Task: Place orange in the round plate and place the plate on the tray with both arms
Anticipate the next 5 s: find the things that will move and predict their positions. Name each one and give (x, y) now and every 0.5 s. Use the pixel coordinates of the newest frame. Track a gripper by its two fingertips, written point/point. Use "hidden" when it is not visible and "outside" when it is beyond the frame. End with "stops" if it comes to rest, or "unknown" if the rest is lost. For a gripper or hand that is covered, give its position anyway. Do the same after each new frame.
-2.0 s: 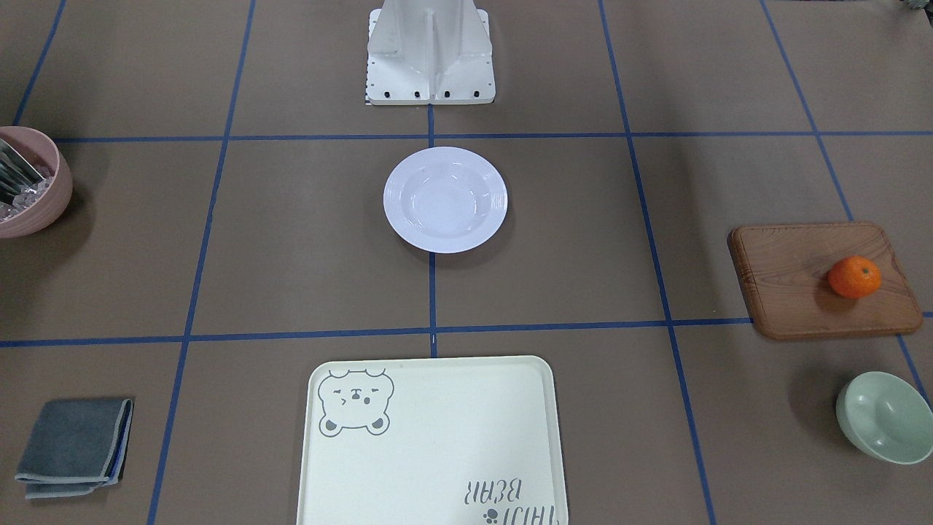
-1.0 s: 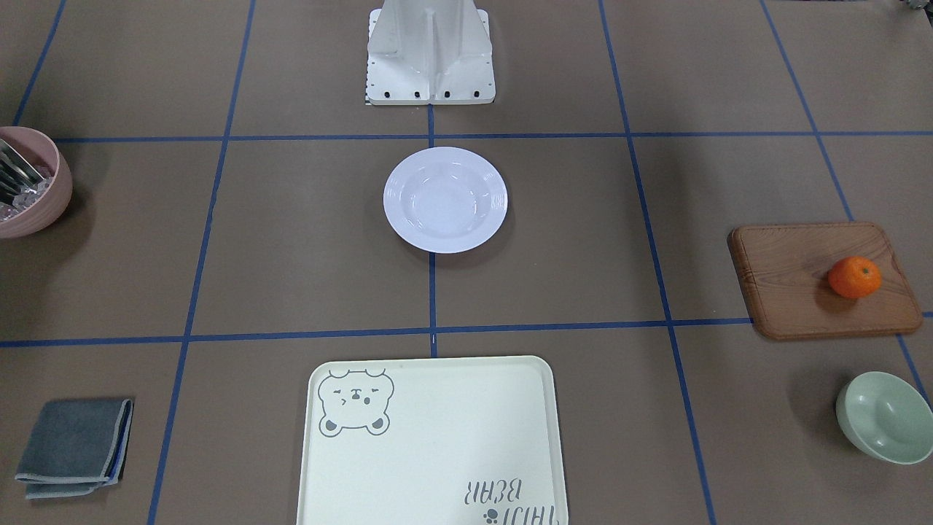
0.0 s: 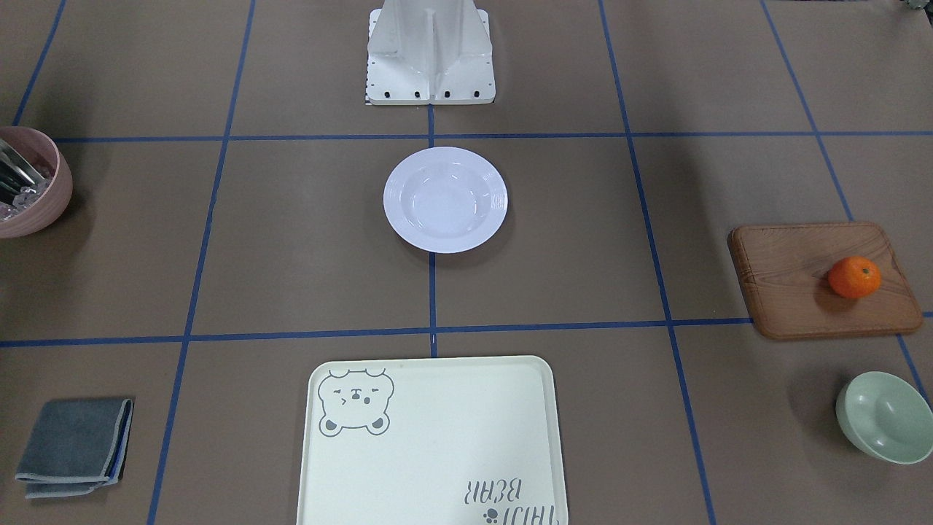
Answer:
orange: (854, 277) (854, 277) (854, 277) (854, 277) (834, 278) (758, 280) (681, 282) (606, 267) (532, 226) (458, 185) (440, 180)
robot's left gripper: outside (932, 265)/(880, 258) (899, 275)/(847, 268) (882, 288)/(832, 281) (869, 289)/(830, 283) (851, 294)/(811, 285) (770, 313)/(730, 308) (598, 267)/(556, 269) (489, 211)/(452, 212) (464, 188)/(429, 188) (460, 187)/(413, 185)

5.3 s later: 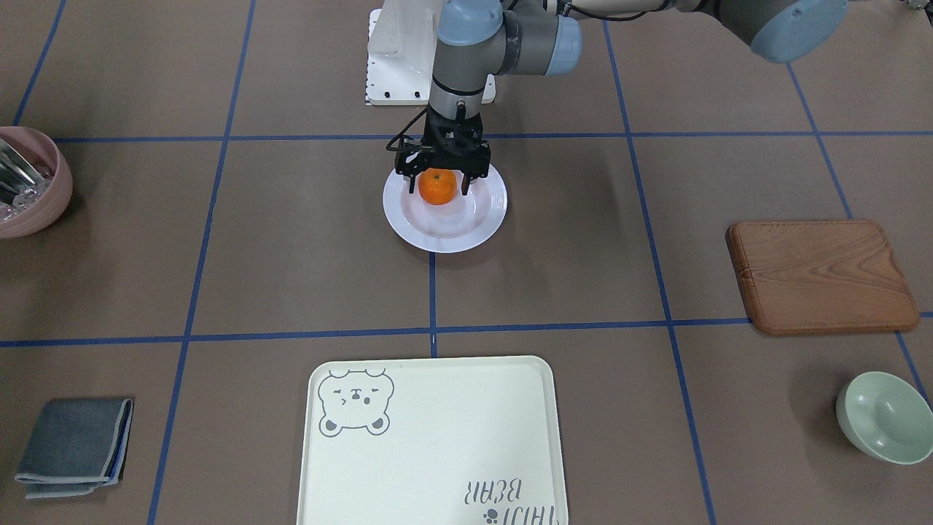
robot's left gripper: (463, 195)/(414, 193) (575, 250)/(520, 243) (831, 302)/(762, 286) outside outside outside outside outside outside stops
robot's right gripper: outside (11, 228)/outside (119, 228)/(77, 238) (249, 229)/(215, 230) (335, 194)/(305, 194) (412, 168)/(381, 168) (418, 167)/(392, 165) (405, 177)/(388, 176) (408, 184)/(393, 182) stops

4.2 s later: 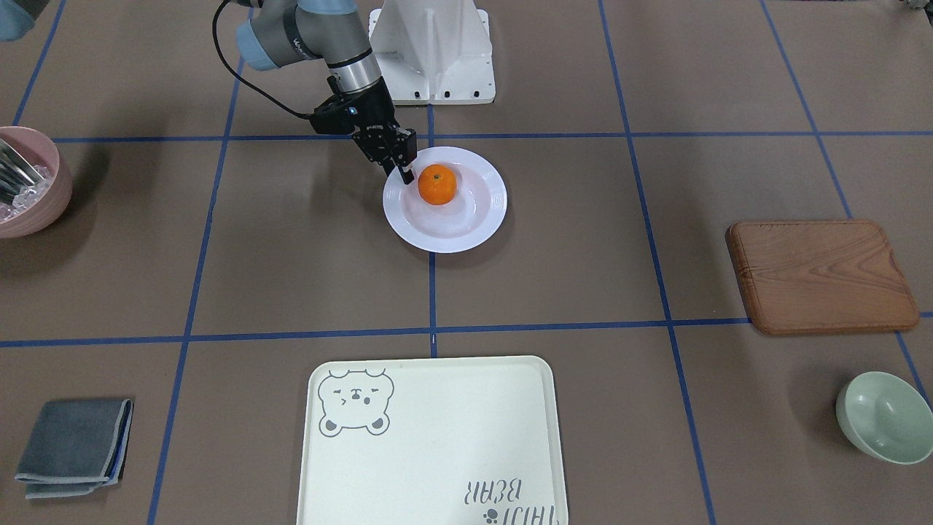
orange: (437, 184) (439, 184) (441, 185) (444, 188) (454, 210) (455, 239) (445, 280) (445, 368) (452, 454) (467, 457) (464, 450)
white round plate: (445, 200) (446, 201) (448, 202) (449, 203) (444, 205) (436, 221) (420, 260) (420, 346) (429, 432) (445, 438) (451, 440)
robot's right gripper: (410, 185)/(396, 183) (410, 187)/(399, 186) (409, 187)/(399, 186) (412, 182)/(405, 182) (413, 174)/(410, 174) (404, 183)/(402, 183) (383, 215)/(382, 214) (374, 318)/(373, 317) (399, 410)/(398, 408) (423, 420)/(421, 418) (414, 393)/(398, 382)

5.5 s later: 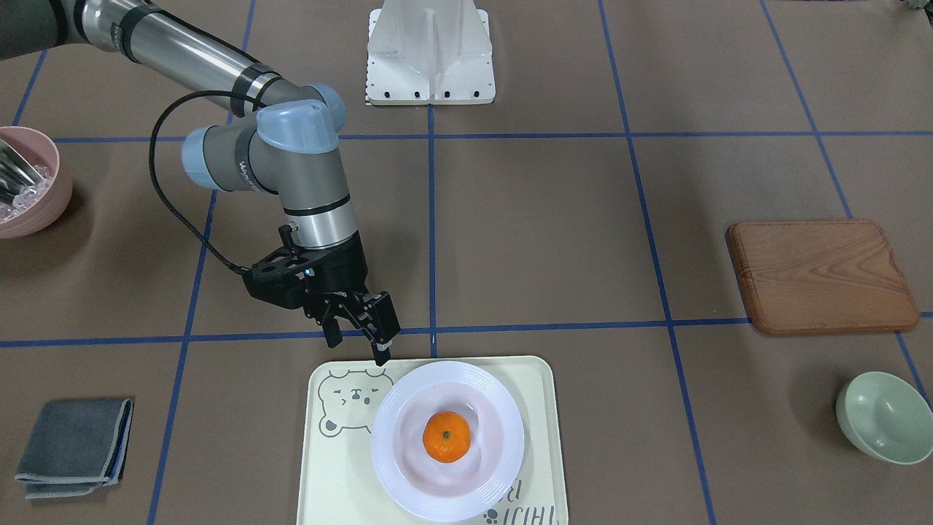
robot's right gripper: (382, 366)/(338, 350) (283, 369)/(224, 361) (46, 339)/outside outside outside outside outside outside stops

